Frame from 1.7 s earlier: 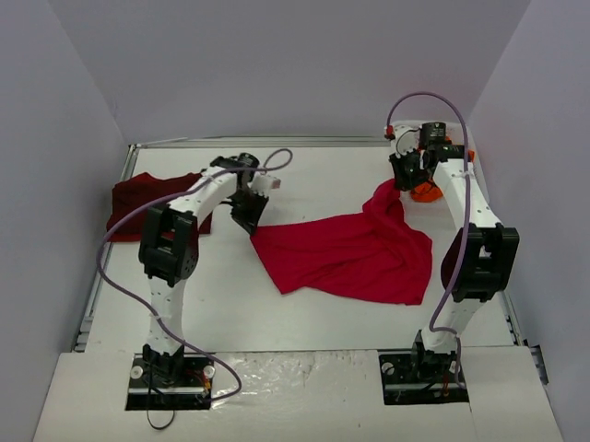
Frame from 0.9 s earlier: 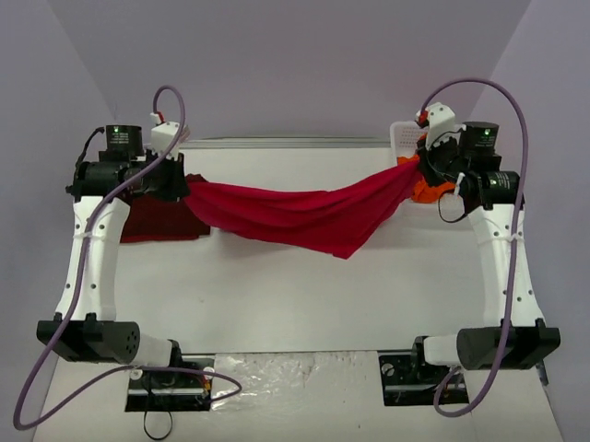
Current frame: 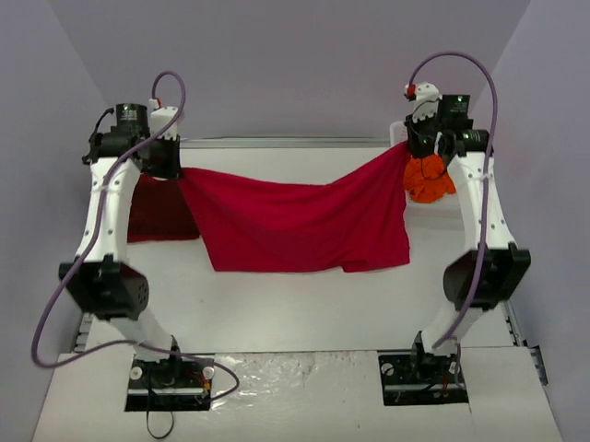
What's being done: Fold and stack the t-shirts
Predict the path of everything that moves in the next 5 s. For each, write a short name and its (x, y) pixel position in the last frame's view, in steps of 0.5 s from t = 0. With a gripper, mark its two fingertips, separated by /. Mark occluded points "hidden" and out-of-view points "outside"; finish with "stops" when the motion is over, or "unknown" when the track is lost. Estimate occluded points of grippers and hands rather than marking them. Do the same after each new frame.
red t-shirt: (299, 220) (295, 225) (292, 229) (290, 231) (289, 231) (289, 231) (289, 231) (289, 231) (289, 231) (290, 232) (291, 236)
left gripper: (176, 176)/(180, 174) (188, 206)/(188, 195) (199, 237)/(195, 216) (207, 231)/(202, 208) (209, 233)/(204, 208) (208, 236)/(203, 211) stops
right gripper: (408, 149)/(411, 153) (408, 182)/(420, 181) (408, 214)/(429, 210) (378, 217)/(398, 212) (346, 236)/(366, 225) (343, 232)/(362, 220) (347, 231)/(366, 219) (351, 229)/(361, 222) (354, 220)/(358, 219) (358, 248)/(361, 248) (355, 272)/(364, 272)

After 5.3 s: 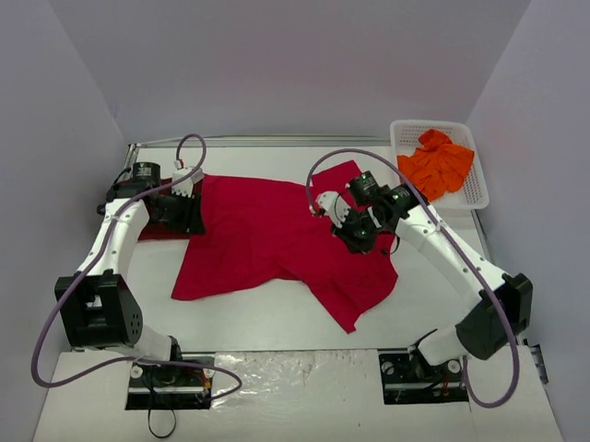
red t-shirt: (291, 238) (291, 238) (291, 238) (300, 223) (305, 213) (305, 211) (305, 208) (305, 207) (305, 207) (305, 208) (303, 215)
left gripper: (205, 234)/(200, 210) (218, 222)/(218, 207) (228, 220)/(232, 219) (233, 201)/(237, 200) (231, 188)/(237, 186) (217, 187)/(228, 185) (202, 186)/(219, 183) (184, 199)/(203, 201) (164, 219)/(185, 223) stops
right gripper: (350, 251)/(367, 252) (358, 223)/(366, 222) (360, 216)/(364, 215) (365, 198)/(369, 197) (367, 186)/(372, 185) (362, 185)/(372, 181) (357, 184)/(372, 178) (349, 207)/(367, 197) (334, 247)/(349, 235) (323, 261)/(331, 255) (327, 283)/(332, 283)

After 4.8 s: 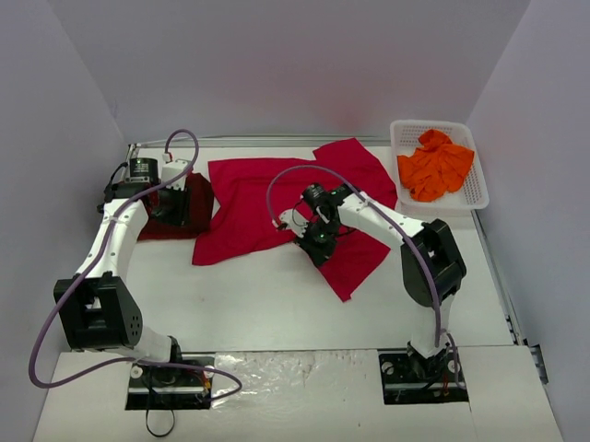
red t-shirt: (304, 209) (302, 221) (302, 223) (302, 223) (308, 225) (313, 227) stops
left gripper: (162, 221)/(183, 226) (162, 222)/(184, 227) (162, 222)/(184, 227) (164, 223)/(186, 228) (164, 224)/(186, 228) (165, 224)/(188, 228) (169, 226)/(191, 231) (170, 233)/(191, 237) (169, 239)/(190, 243) stops
right gripper: (317, 267)/(322, 264) (339, 302)/(345, 304) (358, 275)/(364, 272) (373, 267)/(377, 264) (389, 264)/(393, 262) (390, 258)/(398, 252) (372, 266)/(380, 256) (376, 281)/(383, 267) (380, 290)/(387, 274) (362, 296)/(366, 280) (345, 318)/(347, 303)

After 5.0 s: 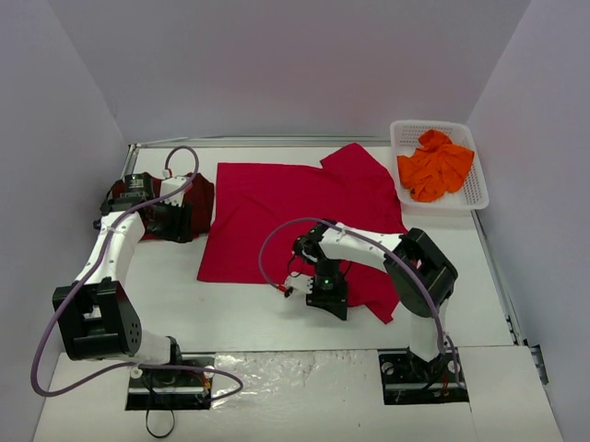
red t-shirt: (313, 227) (313, 227) (313, 227) (313, 227) (313, 227) (313, 227) (313, 227) (314, 220) (314, 214) stops
left gripper: (168, 239)/(189, 242) (168, 239)/(189, 242) (182, 260)/(199, 266) (196, 237)/(205, 239) (207, 241)/(214, 242) (219, 247)/(223, 247) (222, 249)/(226, 249) (220, 242)/(224, 242) (213, 229)/(221, 230) (205, 213)/(219, 215) (198, 261)/(219, 250)
right gripper: (344, 320)/(346, 305) (357, 296)/(362, 280) (371, 274)/(383, 261) (387, 238)/(401, 230) (389, 237)/(403, 229) (390, 238)/(404, 230) (387, 236)/(395, 232) (385, 224)/(390, 222) (380, 211)/(390, 207) (375, 198)/(391, 191) (379, 221)/(397, 212)

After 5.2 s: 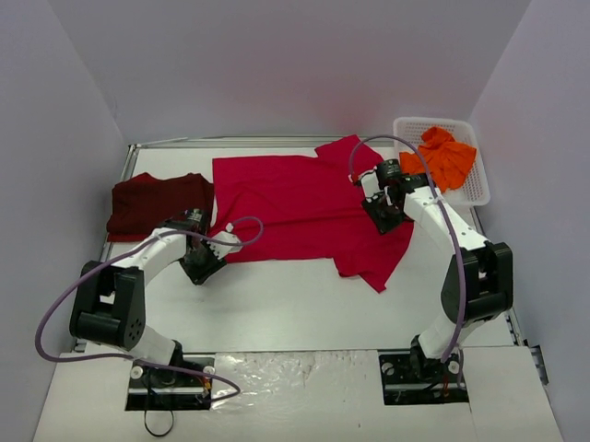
left gripper: (196, 285)/(219, 267) (192, 272)/(217, 255) (192, 274)/(217, 257) (195, 275)/(220, 258) (199, 269)/(217, 258) (201, 262)/(205, 260) (202, 264)/(206, 262) (204, 262)/(207, 261) stops
right gripper: (382, 234)/(400, 224) (385, 236)/(404, 225) (383, 239)/(403, 227) (383, 239)/(403, 227) (384, 239)/(403, 228) (384, 241)/(404, 229) (386, 255)/(403, 241) (389, 283)/(402, 265) (387, 286)/(398, 269) (384, 290)/(394, 273) (382, 290)/(389, 278)

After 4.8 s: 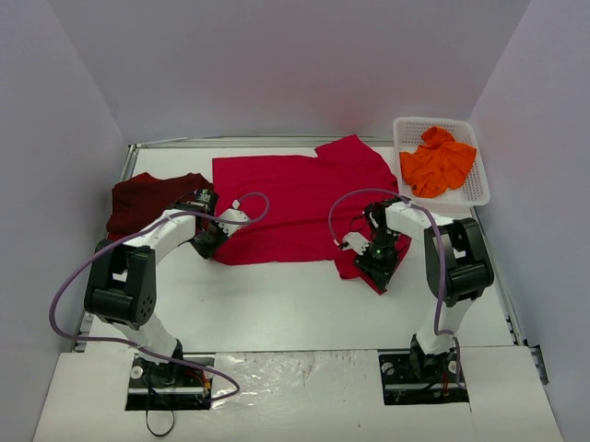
left gripper: (206, 259)/(209, 257) (206, 259)/(209, 257) (205, 258)/(208, 256) (202, 262)/(205, 260) (200, 267)/(203, 265) (198, 262)/(201, 260) (199, 253)/(203, 251) (201, 243)/(205, 241) (203, 235)/(207, 233) stops
right gripper: (383, 291)/(392, 274) (382, 288)/(386, 283) (383, 283)/(386, 280) (393, 283)/(396, 280) (400, 279)/(404, 276) (399, 266)/(403, 263) (393, 245)/(397, 242) (387, 224)/(391, 222) (382, 204)/(385, 202) (380, 201)/(384, 199) (379, 198)/(382, 196)

